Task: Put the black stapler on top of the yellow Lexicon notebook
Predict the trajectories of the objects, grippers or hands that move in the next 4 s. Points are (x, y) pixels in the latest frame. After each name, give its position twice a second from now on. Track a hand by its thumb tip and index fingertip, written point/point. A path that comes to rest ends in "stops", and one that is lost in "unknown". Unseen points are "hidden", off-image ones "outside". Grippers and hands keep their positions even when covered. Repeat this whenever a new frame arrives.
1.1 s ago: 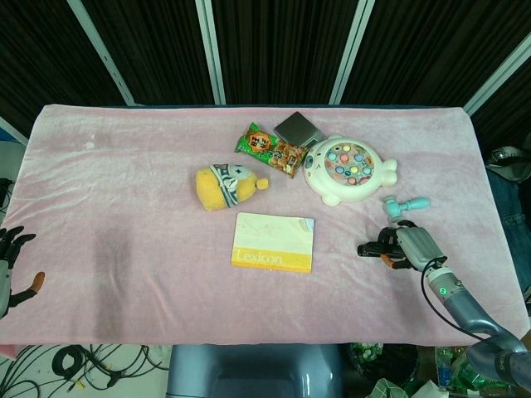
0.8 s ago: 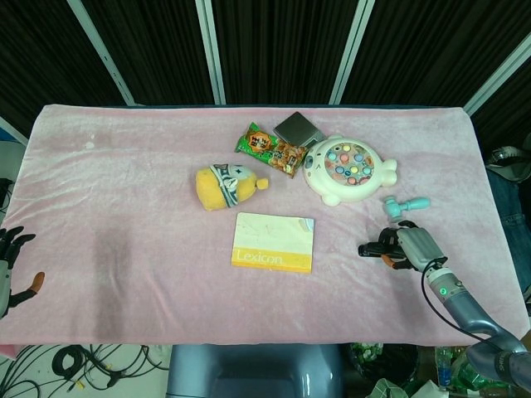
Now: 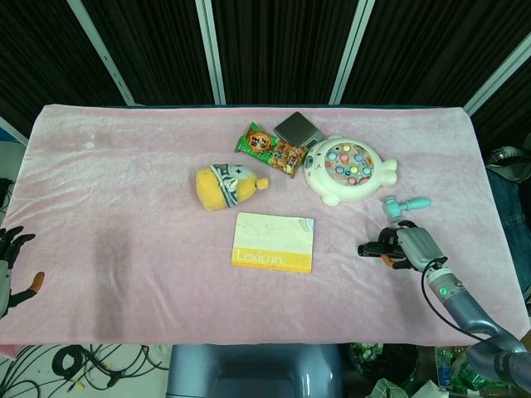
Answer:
black stapler: (381, 250) (372, 247) (336, 236) (295, 232) (276, 237) stops
left robot hand: (42, 274)/(35, 235) (43, 274)/(36, 236) (41, 272)/(32, 235) (40, 273)/(32, 235) (40, 273)/(32, 235) (39, 273)/(31, 235) (38, 273)/(29, 235) (36, 273)/(27, 234) (35, 271)/(24, 233)
right robot hand: (382, 255)/(381, 242) (373, 252)/(372, 239) (336, 241)/(335, 228) (294, 237)/(294, 224) (273, 242)/(273, 229) (272, 245)/(270, 228) (277, 246)/(270, 214) (318, 243)/(312, 203) (402, 261)/(401, 215)

